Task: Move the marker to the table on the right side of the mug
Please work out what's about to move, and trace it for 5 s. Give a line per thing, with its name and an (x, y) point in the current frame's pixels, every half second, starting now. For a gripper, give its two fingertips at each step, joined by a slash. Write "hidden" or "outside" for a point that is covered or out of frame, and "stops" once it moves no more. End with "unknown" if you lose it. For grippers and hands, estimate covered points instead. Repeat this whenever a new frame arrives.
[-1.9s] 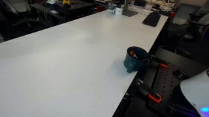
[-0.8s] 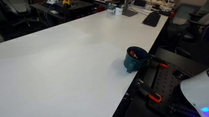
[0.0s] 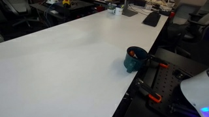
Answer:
brown-capped marker: (135, 57) (135, 57) (135, 57) (135, 57) (135, 57) (135, 57) (135, 57) (135, 57) (135, 57) (135, 57) (133, 53)
gripper: (128, 1)/(131, 3) (127, 3)/(131, 6) (126, 24)/(134, 30) (128, 32)/(138, 39) (128, 32)/(137, 39) (128, 39)/(139, 45) (131, 45)/(141, 53) (132, 48)/(143, 55) (133, 50)/(142, 56) (135, 53)/(144, 59) (139, 56)/(142, 58)

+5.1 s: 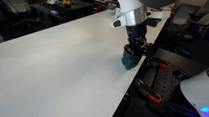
gripper: (139, 56)/(142, 58) (136, 54)/(143, 58) (130, 47)/(142, 55) (127, 40)/(138, 48) (130, 41)/(141, 48) (135, 43)/(148, 50) (136, 46)/(150, 52) (136, 46)/(150, 52) (134, 46)/(147, 52) (133, 49)/(146, 55) (136, 52)/(142, 55)

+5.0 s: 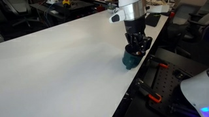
dark teal mug: (134, 57) (133, 55) (133, 55) (132, 53) stops
brown-capped marker: (135, 54) (134, 53) (133, 51) (132, 49) (131, 47) (131, 47) (133, 48) (134, 49) stops
gripper: (136, 52)/(142, 55) (134, 49)/(138, 52) (134, 48)/(138, 50) (133, 42)/(136, 44) (132, 39)/(134, 41) (132, 39)/(135, 41) (136, 41)/(139, 43) (136, 41)/(139, 43) (136, 41)/(139, 43) (135, 42)/(144, 47) (134, 44)/(144, 49)

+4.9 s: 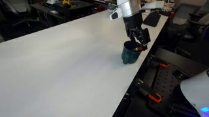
dark teal mug: (132, 52) (131, 52) (130, 52) (130, 52) (129, 52) (127, 49) (126, 48) (124, 47) (122, 47) stops
brown-capped marker: (134, 50) (133, 50) (132, 50) (132, 49) (131, 49) (129, 45) (127, 43) (125, 42) (125, 42) (128, 37) (128, 22)
gripper: (134, 44)/(144, 49) (135, 46)/(144, 50) (138, 47)/(142, 49) (139, 46)/(141, 48) (139, 45)/(141, 46) (138, 39)/(139, 41) (138, 39)/(139, 40) (133, 37)/(134, 39) (131, 37)/(133, 38) (137, 31)/(139, 32) (137, 13)/(139, 13)

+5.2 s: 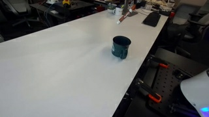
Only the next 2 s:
brown-capped marker: (127, 15) (127, 22) (127, 29) (128, 37) (130, 40)
gripper: (136, 7)/(137, 8) (133, 8)/(135, 10) (134, 24)/(135, 25) (135, 32)/(136, 33) (137, 35)/(138, 37)

